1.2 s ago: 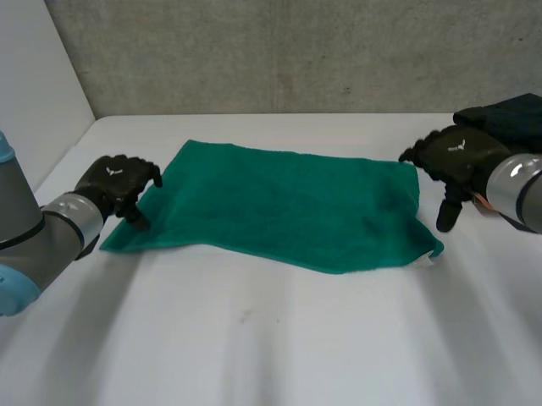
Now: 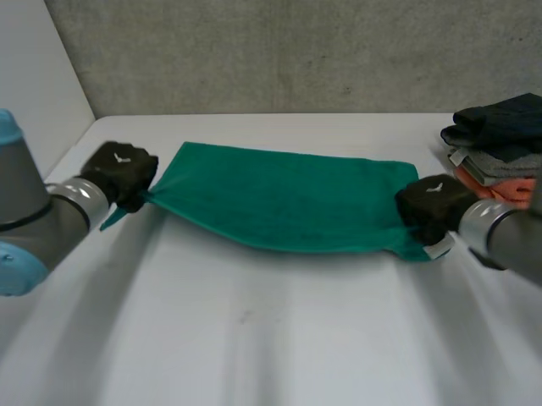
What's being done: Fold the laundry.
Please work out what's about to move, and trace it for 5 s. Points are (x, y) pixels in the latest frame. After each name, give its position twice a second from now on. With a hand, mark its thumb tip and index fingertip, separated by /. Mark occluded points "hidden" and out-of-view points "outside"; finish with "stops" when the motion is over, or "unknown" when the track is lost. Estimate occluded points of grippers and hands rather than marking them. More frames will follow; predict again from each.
green towel: (281, 198) (267, 141) (252, 85) (278, 174) (289, 200) (289, 206) (287, 227) (286, 234) (284, 231) (277, 223) (267, 147)
left robot hand: (140, 203)/(149, 189) (116, 137)/(125, 125) (93, 72)/(101, 61) (137, 170)/(143, 154) (155, 169)/(162, 149) (150, 179)/(159, 159) (140, 241)/(151, 225) (139, 244)/(149, 229) (145, 211)/(151, 198) (148, 199)/(154, 186) (150, 191)/(156, 178)
right robot hand: (419, 238)/(406, 222) (423, 164)/(409, 146) (426, 90)/(412, 69) (409, 226)/(377, 175) (366, 276)/(346, 228) (378, 279)/(368, 247) (440, 288)/(424, 269) (444, 308)/(419, 270) (415, 321)/(382, 256) (404, 274)/(385, 236) (422, 152)/(411, 136)

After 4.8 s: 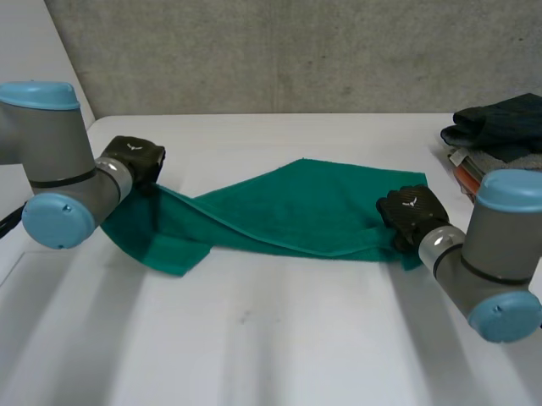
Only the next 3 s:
green towel: (273, 218) (258, 41) (278, 172) (283, 181) (289, 191) (286, 187) (291, 248)
left robot hand: (150, 191)/(156, 178) outside (141, 178)/(146, 166) (140, 182)/(146, 168) (140, 185)/(146, 170) (139, 187)/(147, 171) (143, 293)/(156, 279)
right robot hand: (398, 246)/(387, 224) (459, 12)/(448, 3) (404, 203)/(393, 184) (412, 238)/(393, 207) (419, 274)/(394, 231) (420, 246)/(401, 220) (481, 295)/(450, 275)

